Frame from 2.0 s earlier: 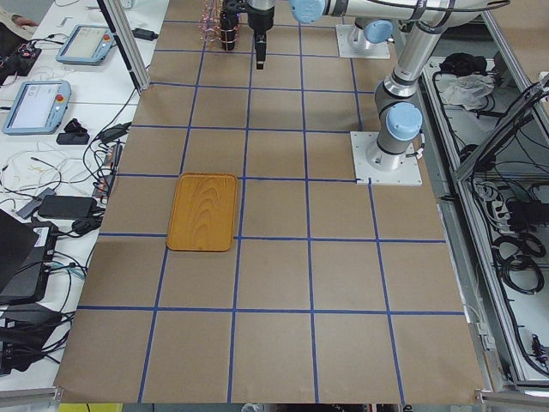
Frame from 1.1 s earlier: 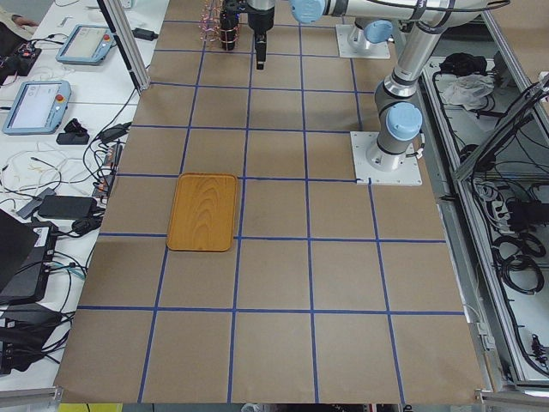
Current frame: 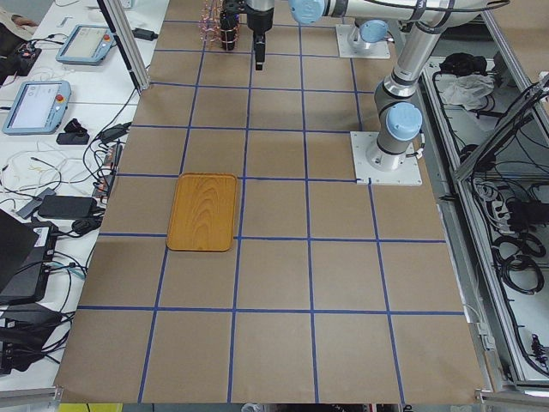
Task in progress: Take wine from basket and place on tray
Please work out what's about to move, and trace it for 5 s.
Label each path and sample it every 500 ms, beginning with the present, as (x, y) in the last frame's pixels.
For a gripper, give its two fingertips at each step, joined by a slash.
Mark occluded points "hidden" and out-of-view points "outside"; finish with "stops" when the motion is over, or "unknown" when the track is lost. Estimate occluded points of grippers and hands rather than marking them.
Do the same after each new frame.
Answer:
robot's right gripper: outside outside outside outside outside outside outside outside outside (268, 9)/(270, 4) (285, 34)/(288, 29)

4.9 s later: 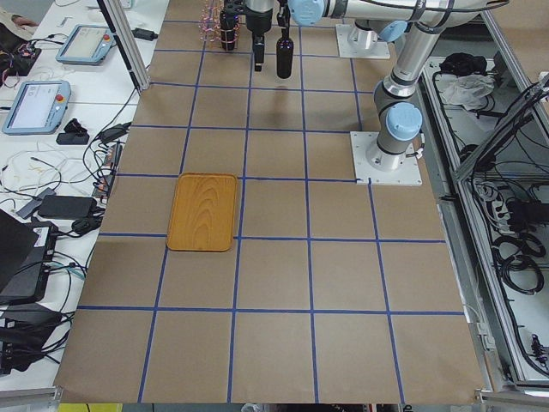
dark wine bottle: (285, 55) (288, 67) (290, 79) (292, 85) stops
robot's left gripper: (258, 71)/(257, 54) (258, 71)/(257, 54) (258, 71)/(257, 54) (259, 71)/(257, 54) (260, 72)/(259, 56) (257, 80)/(257, 62) (258, 80)/(258, 63) (258, 80)/(258, 63) (257, 80)/(257, 62) (266, 59)/(267, 42) (283, 51)/(284, 35)
robot's right gripper: (282, 30)/(284, 25) (292, 49)/(294, 44) (291, 58)/(294, 54) (291, 62)/(294, 58) (293, 64)/(296, 59) (295, 65)/(298, 60) (290, 62)/(297, 50) (281, 39)/(286, 25) outside outside outside

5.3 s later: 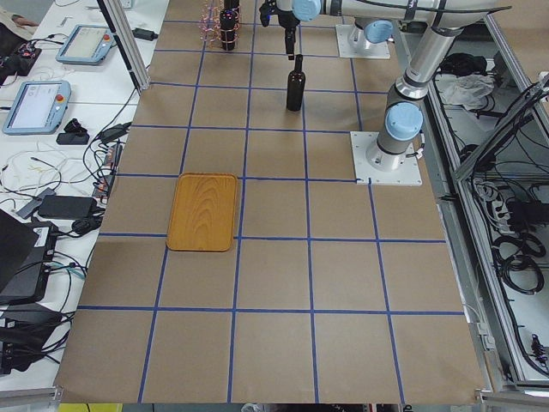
dark wine bottle: (296, 87) (296, 87) (296, 87) (296, 87) (285, 85) (269, 83) (251, 85) (226, 115) (216, 141) (207, 167) (205, 189)
robot's left gripper: (292, 59)/(293, 43) (297, 67)/(298, 53) (300, 70)/(301, 57) (301, 69)/(301, 62) (299, 67)/(299, 61) (285, 57)/(285, 52) (256, 65)/(256, 59) (233, 93)/(234, 87) (218, 130)/(220, 122) (211, 158)/(212, 149) (208, 178)/(209, 169)

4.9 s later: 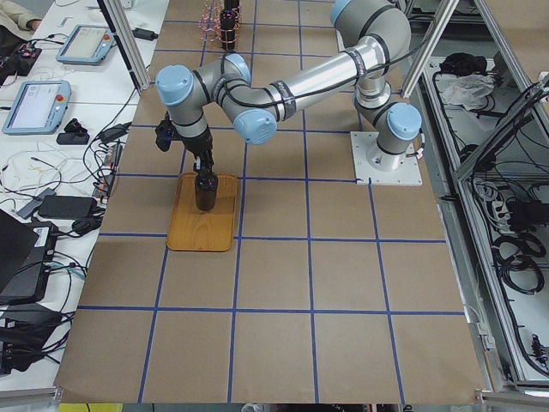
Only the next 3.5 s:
dark wine bottle: (206, 188) (202, 192) (198, 197) stops
robot's left gripper: (209, 175)/(210, 167) (206, 181)/(207, 173) (205, 183)/(206, 173) (204, 173)/(208, 149) (225, 118)/(229, 97) (247, 73)/(248, 54) (256, 57)/(258, 40) (260, 56)/(261, 39)

